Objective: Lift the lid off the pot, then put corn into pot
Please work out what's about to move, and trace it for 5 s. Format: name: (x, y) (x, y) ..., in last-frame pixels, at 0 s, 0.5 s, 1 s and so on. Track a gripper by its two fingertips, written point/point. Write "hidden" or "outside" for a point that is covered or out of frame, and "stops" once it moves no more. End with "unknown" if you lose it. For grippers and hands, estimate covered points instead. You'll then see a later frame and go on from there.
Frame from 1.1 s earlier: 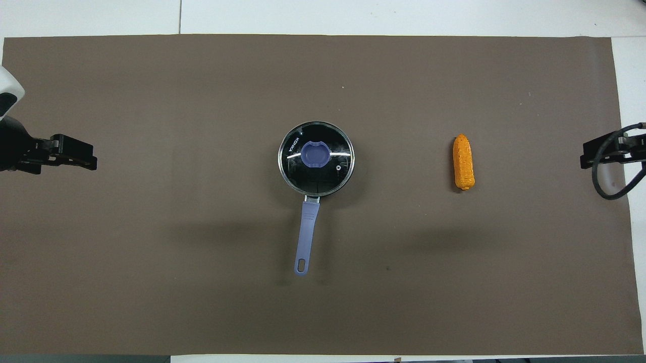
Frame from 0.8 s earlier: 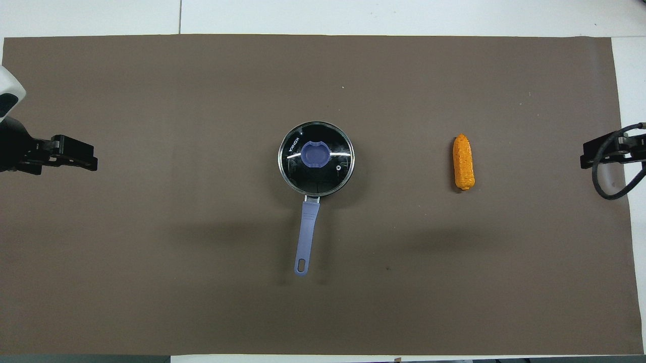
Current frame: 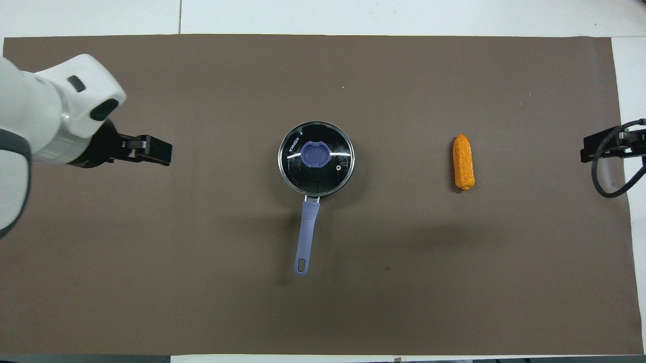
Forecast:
glass lid with blue knob: (316, 158) (316, 158) (316, 158) (316, 158) (316, 158) (316, 158) (316, 158) (316, 158) (316, 158) (289, 153) (223, 134)
orange corn cob: (463, 162) (463, 162) (463, 162) (463, 162) (463, 162) (463, 162) (465, 153) (491, 121) (499, 115) (463, 115) (383, 127)
robot's left gripper: (164, 157)/(112, 155) (288, 141)/(243, 140) (327, 150)/(286, 149) (333, 150)/(293, 148) (334, 147)/(295, 146) (332, 148)/(295, 147) (329, 149)/(294, 147) (329, 150)/(300, 148) (328, 151)/(301, 149) (312, 150)/(282, 149) (237, 121)/(205, 122)
robot's right gripper: (644, 158)/(586, 155) (592, 131)/(543, 128) (540, 140)/(497, 135) (507, 151)/(468, 151) (483, 159)/(448, 164) (478, 167)/(447, 172) (471, 163)/(456, 165) (499, 132)/(480, 135) (507, 131)/(488, 133) (488, 125)/(469, 126) (384, 141)/(365, 143)

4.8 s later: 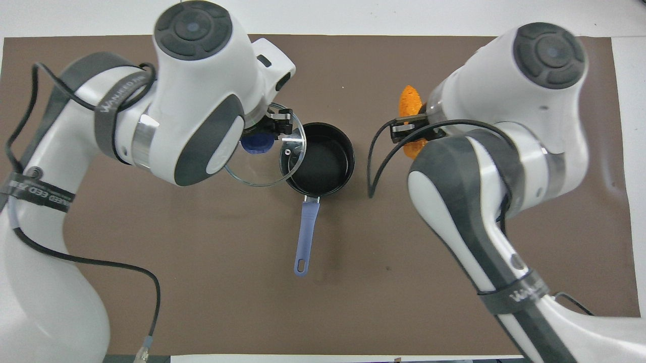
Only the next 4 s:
glass lid with blue knob: (262, 143) (161, 122) (117, 139) (108, 161) (114, 173) stops
orange corn cob: (413, 122) (337, 135) hidden (307, 147) (312, 157) (316, 163) stops
robot's left gripper: (274, 133)/(243, 134) (166, 110)/(135, 111) (102, 124)/(74, 125) (112, 154)/(86, 156) (118, 166)/(94, 168) (117, 160)/(80, 163) (97, 129)/(54, 130) (72, 152)/(20, 154) (95, 173)/(43, 177)
robot's right gripper: (421, 137)/(402, 139) (346, 152)/(328, 154) (318, 157)/(301, 159) (315, 157)/(299, 161) (321, 160)/(287, 167) (393, 136)/(350, 141) (547, 140)/(497, 139) (602, 157)/(547, 156) (611, 166)/(556, 167)

